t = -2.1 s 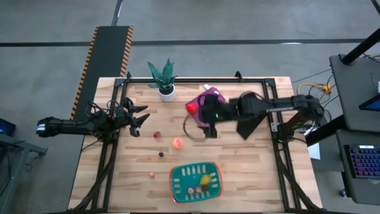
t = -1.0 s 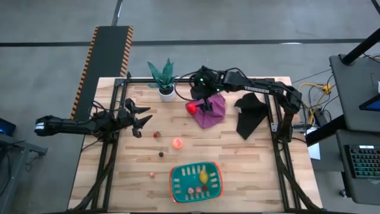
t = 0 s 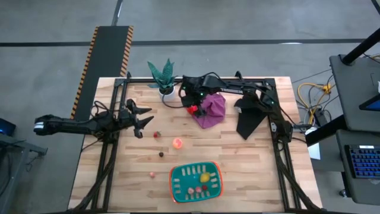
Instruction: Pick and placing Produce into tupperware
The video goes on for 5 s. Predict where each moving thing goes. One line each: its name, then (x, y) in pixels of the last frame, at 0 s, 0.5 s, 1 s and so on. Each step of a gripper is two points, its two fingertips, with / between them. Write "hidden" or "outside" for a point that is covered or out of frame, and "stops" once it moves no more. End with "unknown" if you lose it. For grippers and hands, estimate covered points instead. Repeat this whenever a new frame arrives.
red pomegranate: (192, 108) (192, 108) (192, 108) (192, 108) (192, 108) (193, 109) (193, 109) (194, 109) (194, 109) (194, 107) (195, 122)
robot's right gripper: (193, 115)/(188, 103) (193, 115)/(188, 104) (193, 115)/(188, 104) (193, 115)/(189, 106) (194, 114)/(191, 106) (195, 114)/(191, 104) (196, 115)/(192, 106) (196, 114)/(192, 107) (196, 114)/(193, 106) (194, 111)/(191, 103) (197, 127)/(193, 118)

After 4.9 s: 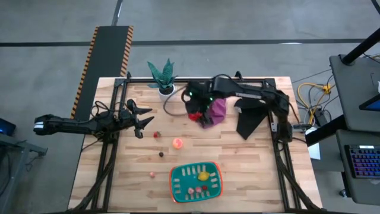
red pomegranate: (195, 114) (197, 152) (186, 177) (184, 180) (183, 182) (183, 184) stops
robot's right gripper: (196, 121)/(193, 112) (198, 158)/(195, 147) (185, 184)/(182, 172) (185, 185)/(183, 174) (187, 184)/(186, 171) (185, 181)/(184, 166) (194, 157)/(192, 147) (204, 127)/(204, 127) (219, 115)/(219, 115) (230, 119)/(230, 119) (230, 118)/(230, 118)

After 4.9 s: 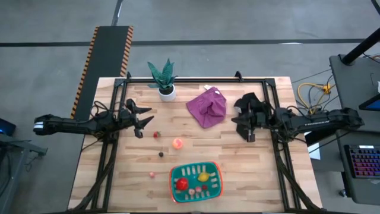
strawberry: (157, 134) (157, 134) (157, 134) (157, 134) (157, 134) (157, 134) (157, 135) (160, 135) (172, 140) (183, 154) (189, 170)
robot's left gripper: (152, 109)/(154, 116) (150, 104)/(151, 117) (154, 111)/(157, 122) (153, 121)/(157, 130) (154, 126)/(158, 136) (157, 129)/(161, 138) (159, 131)/(161, 136) (163, 135)/(163, 139) (173, 133)/(173, 137) (185, 152)/(184, 156) (192, 169)/(191, 174)

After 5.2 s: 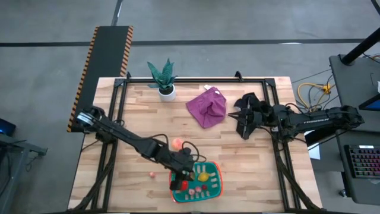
robot's left gripper: (194, 174)/(193, 179) (191, 174)/(190, 179) (188, 171)/(188, 177) (190, 169)/(189, 179) (168, 150)/(170, 159) (156, 151)/(163, 156) (157, 149)/(164, 153) stops

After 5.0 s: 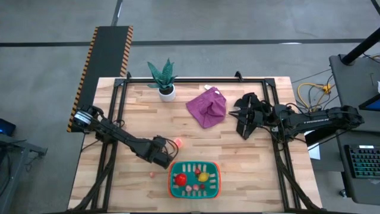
blackberry: hidden hidden hidden hidden (183, 158) (186, 166) (189, 174) (190, 178) stops
robot's left gripper: (159, 151)/(166, 156) (160, 153)/(164, 156) (161, 154)/(163, 156) (163, 150)/(165, 152) (183, 154)/(184, 157) (188, 167)/(189, 170) (188, 166)/(189, 173) (183, 147)/(185, 155) (180, 132)/(182, 140) (172, 131)/(179, 139) (172, 137)/(181, 142)

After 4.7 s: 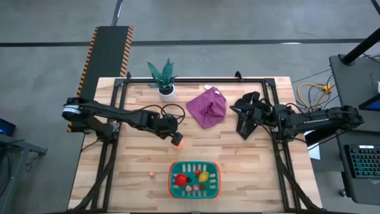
peach: (178, 143) (178, 143) (178, 143) (178, 143) (177, 143) (176, 141) (176, 137) (185, 139) (190, 160) (190, 168) (191, 171)
robot's left gripper: (171, 132)/(181, 138) (173, 139)/(183, 144) (174, 141)/(184, 147) (175, 139)/(184, 145) (177, 140)/(182, 143) (176, 140)/(181, 143) (175, 137)/(180, 141) (185, 136)/(188, 140) (190, 157)/(192, 162) (192, 168)/(194, 175) (191, 167)/(194, 173)

